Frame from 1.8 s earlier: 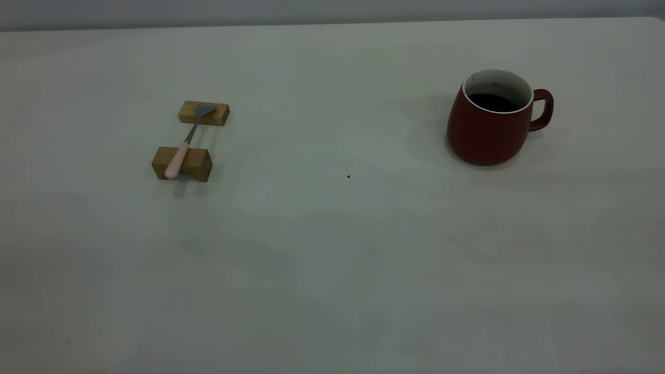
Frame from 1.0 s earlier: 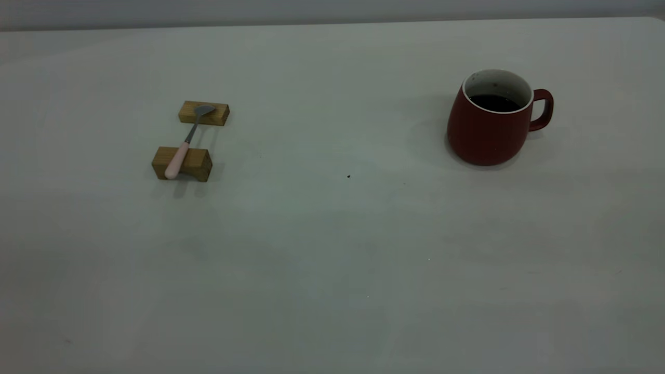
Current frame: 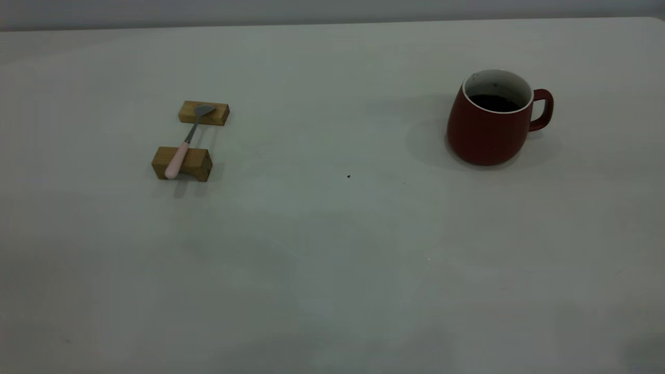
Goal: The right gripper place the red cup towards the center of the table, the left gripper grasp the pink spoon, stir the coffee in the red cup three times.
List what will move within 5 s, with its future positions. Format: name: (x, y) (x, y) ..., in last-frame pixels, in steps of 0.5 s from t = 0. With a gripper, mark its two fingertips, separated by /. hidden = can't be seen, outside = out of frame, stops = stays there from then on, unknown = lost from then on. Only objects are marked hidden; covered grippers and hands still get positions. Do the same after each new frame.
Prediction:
red cup with coffee: (495, 117) (495, 117) (495, 117) (495, 117) (490, 118) (461, 121) (404, 129) (368, 136) (344, 142) stops
robot's right gripper: outside outside (596, 91)/(598, 51) (556, 116)/(549, 81) (541, 124)/(530, 90) (502, 136)/(492, 103) (432, 142)/(433, 111) (383, 154)/(388, 123) (370, 147)/(381, 118) outside outside

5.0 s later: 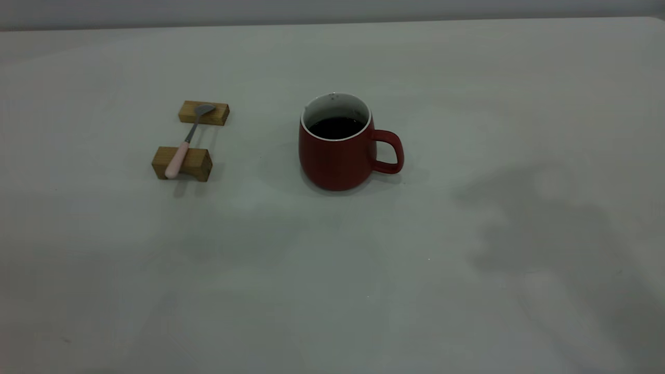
robot's left gripper: outside outside outside outside outside outside outside (33, 97)/(96, 94) (126, 137)/(177, 138) (148, 166)/(195, 167) (161, 173)/(187, 174)

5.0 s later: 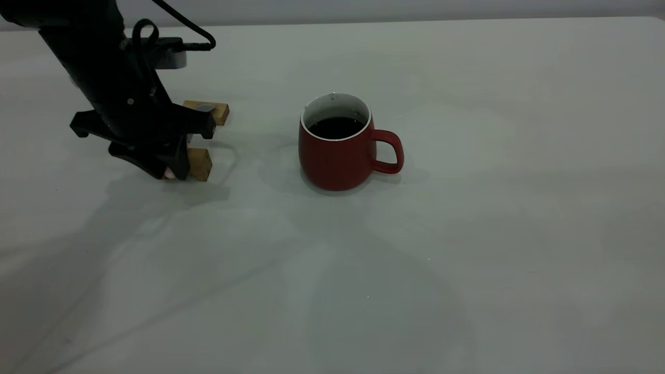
pink-handled spoon: (188, 140) (185, 113) (240, 62) (277, 74) (315, 87) (345, 99) (356, 101) (342, 104) (335, 108) (341, 112) (332, 122)
robot's left gripper: (163, 173)/(186, 174) (170, 138)/(184, 137) (298, 4)/outside outside (359, 46)/(359, 38) (370, 63)/(370, 55) (358, 69)/(359, 59) (355, 89)/(356, 80) (367, 84)/(368, 76) (354, 81)/(357, 71) (354, 109)/(359, 98)

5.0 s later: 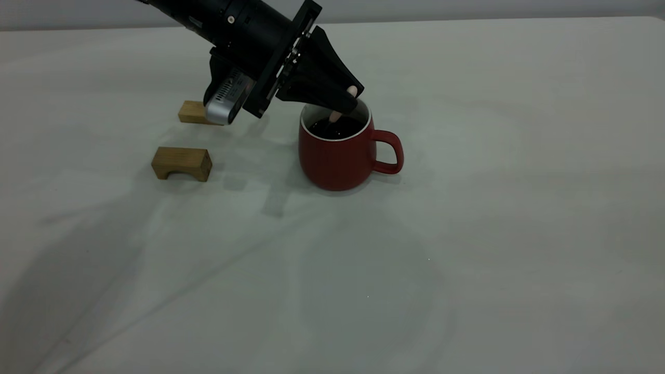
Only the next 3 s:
pink-handled spoon: (330, 124) (351, 127) (347, 133) stops
robot's left gripper: (352, 111)/(359, 98) (272, 81)/(307, 53) outside outside outside outside outside

